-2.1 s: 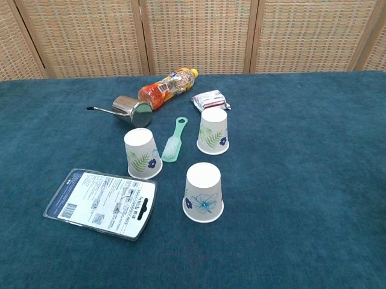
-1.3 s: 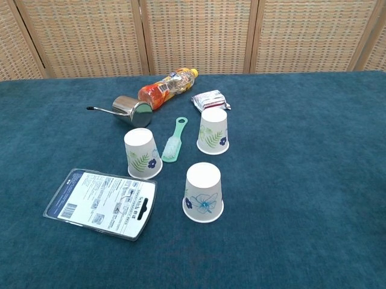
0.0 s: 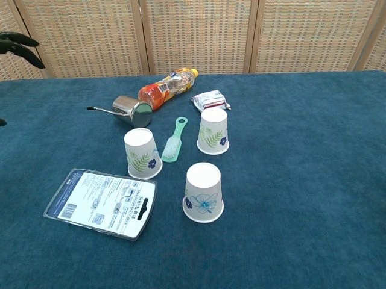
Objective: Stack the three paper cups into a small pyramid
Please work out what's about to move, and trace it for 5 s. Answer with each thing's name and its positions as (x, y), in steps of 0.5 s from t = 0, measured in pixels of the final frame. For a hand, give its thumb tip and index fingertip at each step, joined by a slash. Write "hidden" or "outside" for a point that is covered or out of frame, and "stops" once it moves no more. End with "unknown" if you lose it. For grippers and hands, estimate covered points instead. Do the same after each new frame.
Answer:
white paper cup with fern print: (143, 154) (143, 154) (143, 154) (143, 154) (143, 155) (147, 145) (172, 119) (221, 114) (253, 137) (253, 164) (250, 180)
left robot hand: (5, 123)/(43, 67) (68, 133)/(103, 92) (104, 142)/(134, 109) (118, 153)/(144, 124) (127, 155)/(146, 130) (132, 146)/(149, 121) (155, 120)/(173, 92) (203, 114)/(223, 81) (235, 134)/(259, 101) (237, 162)/(262, 131) (237, 178)/(260, 150)

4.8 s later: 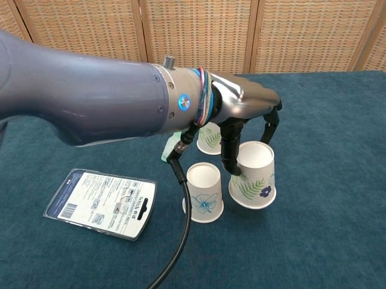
white paper cup with fern print: (253, 175) (246, 187) (245, 192) stops
left robot hand: (239, 173)/(263, 144) (234, 185)/(256, 158) (223, 179)/(258, 144) (234, 132)/(265, 89) (120, 85)/(149, 26) outside outside outside outside outside outside
right robot hand: outside outside outside outside outside outside (330, 116)/(302, 38) (236, 107)/(214, 62) (231, 119)/(209, 82) (228, 128)/(208, 96) (227, 140)/(209, 107)

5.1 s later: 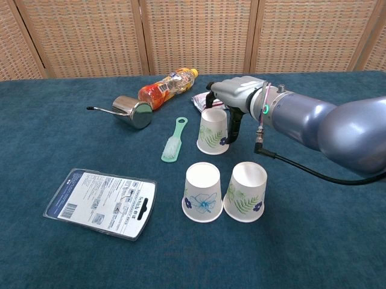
white paper cup with fern print: (213, 131) (212, 136) (212, 119) (219, 105) (254, 117) (240, 141) (235, 152) (227, 158) stops
right robot hand: (226, 142)/(209, 110) (220, 145)/(204, 114) (220, 129)/(203, 96) (230, 117)/(209, 78) (268, 133)/(242, 90) (254, 158)/(229, 113) (249, 168)/(223, 123) (242, 173)/(214, 129) (264, 160)/(220, 92) (340, 142)/(295, 67) (385, 138)/(378, 62)

